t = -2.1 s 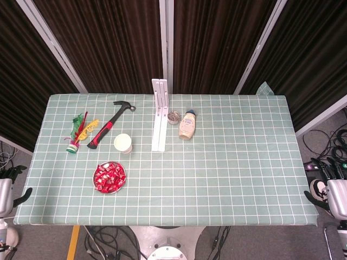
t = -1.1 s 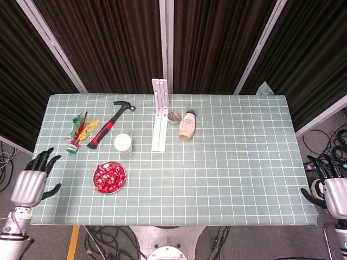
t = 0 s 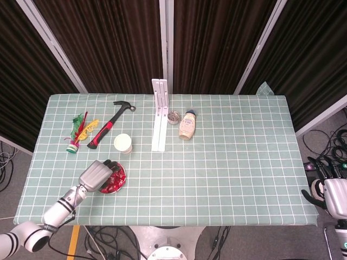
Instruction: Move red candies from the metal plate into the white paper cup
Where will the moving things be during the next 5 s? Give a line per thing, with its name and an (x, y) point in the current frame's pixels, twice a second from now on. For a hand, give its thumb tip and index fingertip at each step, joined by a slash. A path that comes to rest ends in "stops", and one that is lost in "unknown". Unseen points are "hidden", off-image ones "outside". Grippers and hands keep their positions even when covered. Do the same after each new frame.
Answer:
red wrapped candy: (110, 173) (110, 173) (110, 173) (110, 173) (111, 174) (107, 168) (111, 153) (121, 142) (126, 147) stops
left robot hand: (109, 183)/(119, 168) (110, 181)/(118, 170) (110, 181)/(118, 170) (111, 180)/(118, 171) (111, 180)/(117, 171) (107, 171)/(110, 164) (108, 155)/(111, 149) (118, 143)/(121, 135) (116, 150)/(124, 135) (102, 180)/(111, 159) (100, 187)/(109, 169)

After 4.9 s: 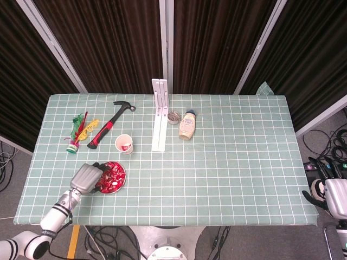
red wrapped candy: (100, 184) (102, 183) (106, 180) (108, 179) (108, 178) (107, 177) (114, 147) (123, 139) (124, 145) stops
left robot hand: (100, 187)/(109, 168) (101, 185)/(110, 170) (104, 184)/(112, 172) (107, 183)/(113, 174) (107, 182)/(112, 173) (107, 180)/(110, 173) (115, 150)/(117, 144) (123, 142)/(126, 136) (117, 143)/(125, 130) (115, 177)/(124, 161) (119, 185)/(127, 173)

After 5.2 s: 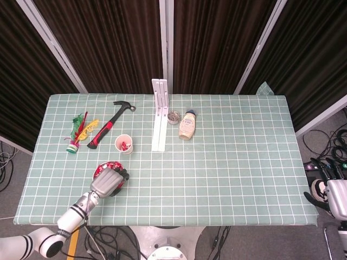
red wrapped candy: hidden (116, 179) (114, 179) (113, 179) (112, 179) (110, 173) (112, 156) (122, 141) (124, 141) (126, 143) (127, 143)
left robot hand: (120, 188)/(128, 178) (113, 188)/(121, 176) (111, 188)/(118, 174) (111, 188)/(117, 173) (112, 183)/(117, 174) (113, 177)/(115, 169) (115, 160)/(117, 153) (123, 146)/(126, 139) (125, 145)/(128, 138) (124, 145)/(128, 137) (116, 144)/(122, 131)

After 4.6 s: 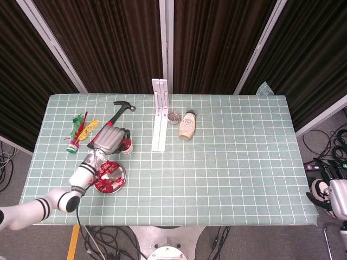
red wrapped candy: hidden (88, 181) (88, 181) (88, 181) (88, 181) (89, 182) (91, 165) (111, 148) (122, 142) stops
left robot hand: (124, 145)/(128, 137) (114, 144)/(120, 130) (96, 170)/(100, 156) (85, 187)/(88, 173) (87, 188)/(89, 176) (89, 186)/(90, 178) (91, 168)/(92, 161) (110, 150)/(112, 144) (119, 144)/(123, 134) (105, 157)/(110, 144) (98, 174)/(102, 161)

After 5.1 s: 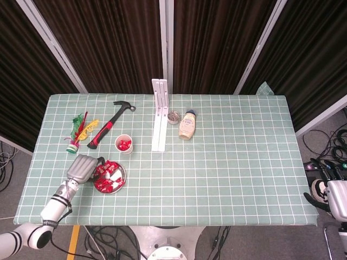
red wrapped candy: (107, 165) (107, 167) (105, 168) (104, 170) (107, 173) (115, 153) (124, 143) stops
left robot hand: (99, 177)/(103, 164) (100, 175)/(106, 164) (99, 174)/(106, 164) (100, 174)/(105, 165) (103, 175)/(107, 168) (111, 156)/(114, 150) (119, 146)/(122, 140) (119, 147)/(122, 140) (118, 146)/(122, 140) (111, 146)/(116, 135) (99, 165)/(103, 153)

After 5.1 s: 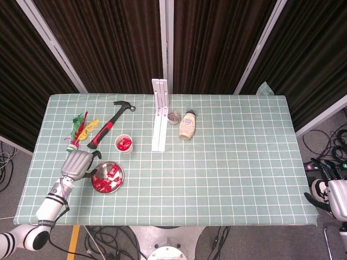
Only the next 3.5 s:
red wrapped candy: (94, 177) (95, 176) (96, 176) (99, 176) (106, 162) (117, 142) (124, 141) (125, 142)
left robot hand: (97, 170)/(100, 158) (94, 177)/(100, 165) (94, 181)/(100, 169) (97, 180)/(101, 171) (104, 165)/(106, 158) (115, 145)/(118, 138) (121, 144)/(125, 133) (119, 144)/(126, 129)

